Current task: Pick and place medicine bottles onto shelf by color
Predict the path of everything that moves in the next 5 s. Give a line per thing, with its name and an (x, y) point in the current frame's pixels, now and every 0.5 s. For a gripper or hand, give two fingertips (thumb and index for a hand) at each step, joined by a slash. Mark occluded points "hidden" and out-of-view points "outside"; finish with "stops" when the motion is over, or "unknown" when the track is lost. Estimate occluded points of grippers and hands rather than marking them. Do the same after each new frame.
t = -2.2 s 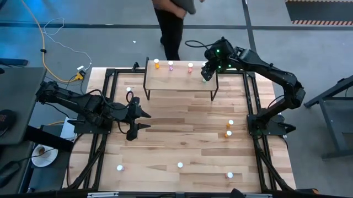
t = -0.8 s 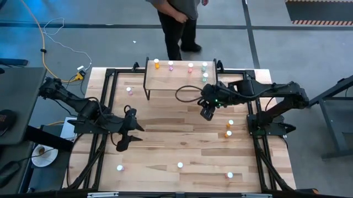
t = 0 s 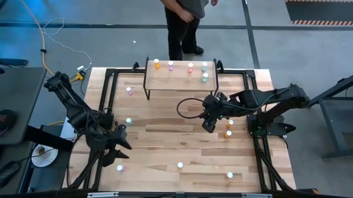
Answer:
hand on the left: (193, 18)/(189, 22) (197, 11)/(194, 16) outside outside outside (217, 11)/(213, 19) (224, 20)/(215, 33) (229, 13)/(221, 25) (233, 11)/(222, 18) (231, 9)/(223, 13) (208, 15)/(202, 20)
hand on the right: (212, 3)/(213, 6) outside (217, 4)/(218, 8) (215, 5)/(216, 8) (216, 6)/(217, 9) outside (247, 19)/(249, 23) (259, 39)/(260, 43) (273, 64)/(274, 68) (269, 50)/(271, 55) (242, 21)/(244, 25)
robot's left gripper: (131, 150)/(129, 158) (124, 160)/(122, 168) (121, 165)/(120, 174) (119, 168)/(118, 176) (118, 170)/(116, 178) (116, 173)/(113, 182) (117, 164)/(114, 173) (117, 164)/(115, 174) stops

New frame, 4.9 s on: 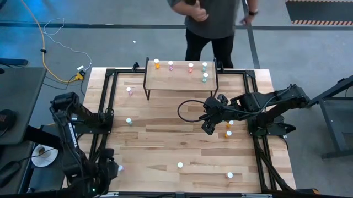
purple bottle with white cap: (121, 168) (121, 168) (121, 168) (121, 168) (121, 168) (121, 168) (121, 168) (121, 168) (121, 168) (123, 165) (134, 151)
robot's left gripper: (118, 166)/(117, 175) (119, 166)/(119, 174) (113, 156)/(113, 165) (116, 158)/(116, 167) (117, 163)/(117, 171) (118, 164)/(118, 172) (119, 163)/(119, 171) (121, 163)/(121, 171) (121, 164)/(121, 169) (123, 164)/(123, 168) (136, 150)/(136, 154)

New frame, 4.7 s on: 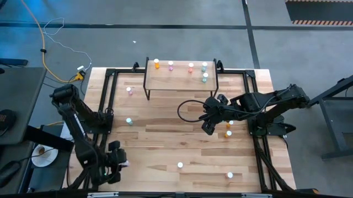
purple bottle with white cap: (125, 163) (139, 140) (147, 110) (151, 82) (159, 78) (167, 74) stops
robot's left gripper: (127, 160)/(127, 165) (141, 138)/(141, 143) (149, 108)/(149, 113) (152, 76)/(153, 81) (164, 65)/(165, 69) (169, 70)/(169, 74) (168, 72)/(169, 76) stops
robot's right gripper: (201, 118)/(204, 112) (200, 116)/(203, 111) (200, 106)/(203, 101) (200, 98)/(204, 93) stops

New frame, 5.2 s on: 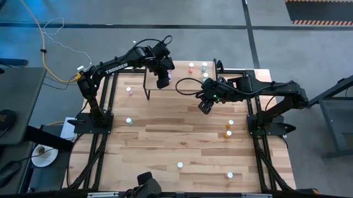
robot's left gripper: (168, 76)/(168, 79) (170, 76)/(171, 80) (171, 76)/(172, 79) (170, 74)/(172, 79) (170, 72)/(171, 77) (170, 72)/(171, 77) (169, 69)/(169, 75) (163, 71)/(164, 77) (160, 92)/(160, 99) (156, 107)/(156, 114) (152, 117)/(151, 124)
robot's right gripper: (200, 98)/(204, 93) (200, 98)/(204, 93) (201, 98)/(204, 93) (200, 98)/(204, 93) (200, 99)/(204, 94) (200, 99)/(204, 94) (200, 99)/(204, 94) (202, 102)/(206, 97) (208, 116)/(211, 111) (213, 133)/(216, 128) (205, 153)/(207, 147)

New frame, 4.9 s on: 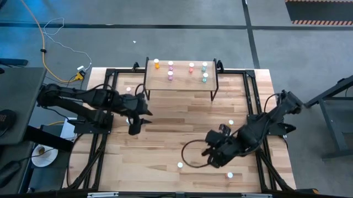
pink bottle with white cap: (180, 166) (180, 166) (180, 166) (180, 166) (180, 166) (180, 166) (180, 166) (180, 165) (180, 162) (181, 153) (185, 136)
robot's left gripper: (152, 115)/(151, 122) (150, 122)/(149, 129) (150, 124)/(149, 131) stops
robot's right gripper: (207, 149)/(209, 143) (196, 165)/(197, 159) (188, 176)/(189, 168) (187, 176)/(189, 169) (183, 176)/(186, 169) (182, 172)/(185, 165) (178, 168)/(182, 161) (178, 166)/(180, 162) (178, 164)/(180, 161) (179, 153)/(181, 150) (183, 135)/(186, 133)

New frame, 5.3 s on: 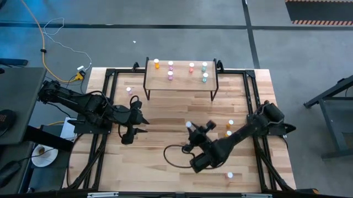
pink bottle with white cap: (189, 125) (201, 103) (204, 88) (194, 78) (189, 75) (190, 80) (191, 80) (190, 79) stops
robot's right gripper: (188, 124)/(190, 122) (202, 100)/(205, 98) (206, 87)/(209, 85) (188, 78)/(191, 75) (187, 78)/(189, 76) (188, 83)/(190, 81) (188, 80)/(191, 79) stops

